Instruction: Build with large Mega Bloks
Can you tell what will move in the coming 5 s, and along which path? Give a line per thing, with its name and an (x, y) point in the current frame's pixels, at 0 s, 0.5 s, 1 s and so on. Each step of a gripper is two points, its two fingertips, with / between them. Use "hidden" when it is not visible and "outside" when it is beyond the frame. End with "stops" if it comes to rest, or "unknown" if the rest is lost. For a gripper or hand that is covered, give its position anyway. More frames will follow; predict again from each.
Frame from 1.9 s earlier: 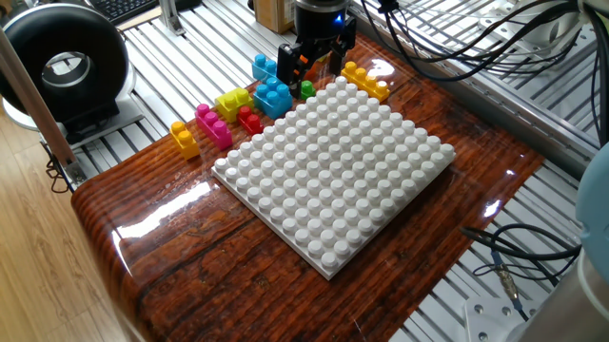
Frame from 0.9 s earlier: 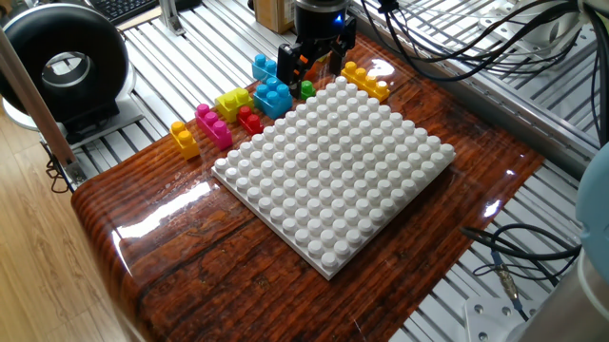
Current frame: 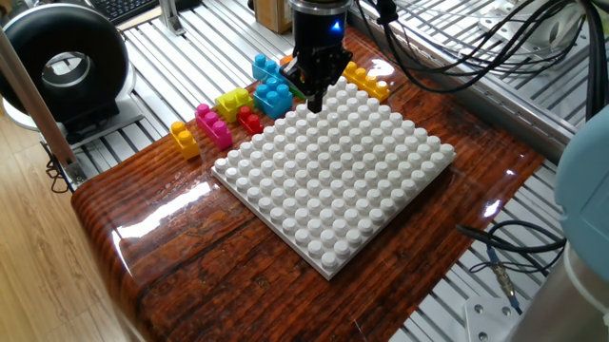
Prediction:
gripper: (313, 112)/(314, 111) (313, 110)/(314, 110) (311, 109)/(312, 109) (303, 117)/(303, 117) (301, 122)/(302, 122) (305, 124)/(306, 123) (308, 122)/(309, 122) (303, 120)/(303, 119) (296, 118)/(297, 117) (296, 115)/(296, 115) (297, 109)/(298, 109)

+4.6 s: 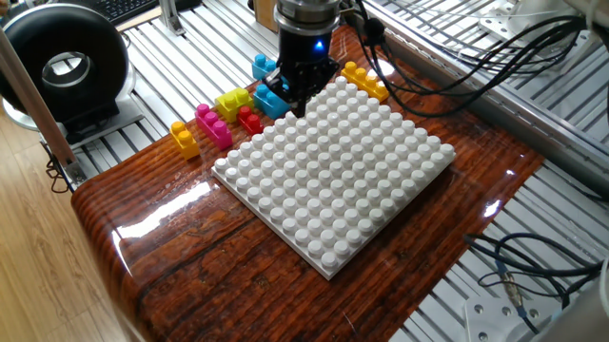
gripper: (296, 115)/(296, 115) (297, 109)/(298, 109) (315, 88)/(316, 87) (329, 77)/(329, 76) (337, 73)/(337, 73) (342, 67)/(342, 67) (361, 48)/(361, 48) (372, 39)/(373, 39) (376, 40)/(376, 40) (385, 43)/(385, 43) (376, 52)/(383, 49)

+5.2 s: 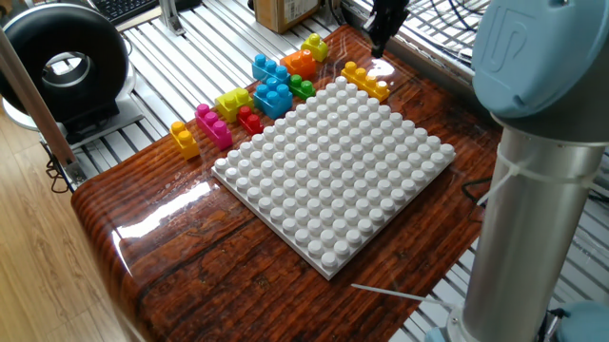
gripper: (369, 60)/(379, 55) (364, 70)/(378, 61) (362, 74)/(378, 63) (362, 75)/(378, 64) (362, 77)/(378, 66) (362, 79)/(378, 69) (358, 81)/(374, 71) (357, 81)/(371, 73) (356, 80)/(367, 74) (357, 78)/(364, 74) (359, 76)/(364, 73)

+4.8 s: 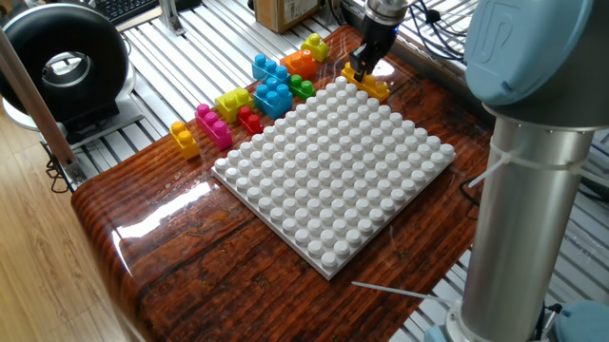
long yellow four-stud block: (364, 83) (368, 77) (371, 75) (374, 74) (374, 74) (369, 80) (368, 82) (367, 83) (365, 89) stops
gripper: (357, 80)/(366, 74) (357, 78)/(364, 74) (360, 75)/(364, 73) (365, 72)/(368, 70) (369, 69)/(370, 69) (370, 67)/(371, 67) (367, 71)/(368, 71) (363, 75)/(363, 75) (361, 79)/(361, 79) (361, 82)/(361, 82) (362, 85)/(362, 85)

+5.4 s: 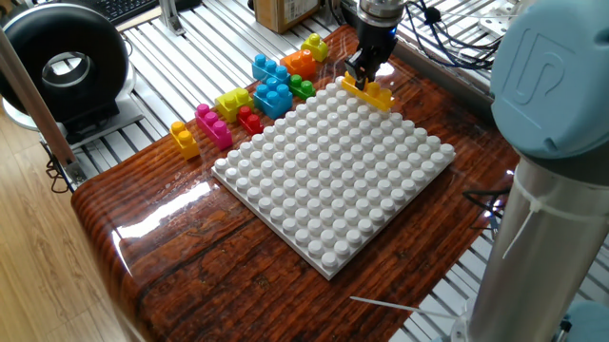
long yellow four-stud block: (367, 92) (367, 92) (363, 94) (362, 96) (360, 97) stops
gripper: (359, 87)/(359, 87) (356, 88)/(357, 88) (356, 91)/(356, 91) (356, 91)/(356, 91) (352, 90)/(352, 90) (352, 89)/(352, 89) (353, 89)/(353, 89) (353, 90)/(353, 90) (351, 91)/(352, 91) stops

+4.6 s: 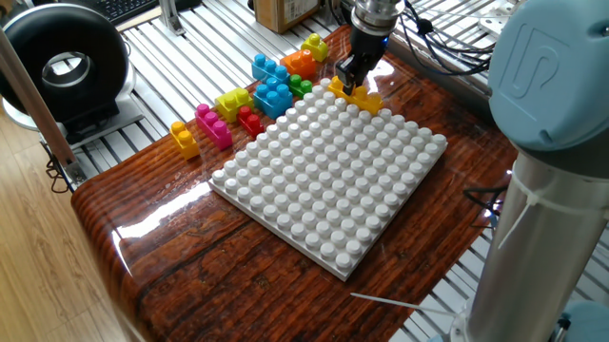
white studded baseplate: (330, 171) (330, 171) (329, 169) (328, 168) (328, 168) (328, 168) (319, 165) stops
gripper: (350, 91)/(350, 90) (347, 90)/(347, 90) (344, 90)/(346, 88) (340, 94)/(355, 85) (343, 94)/(355, 86) (347, 92)/(354, 87) (351, 91)/(356, 88) (348, 94)/(362, 87) (353, 91)/(366, 83) (360, 80)/(370, 73) (358, 67)/(367, 59)

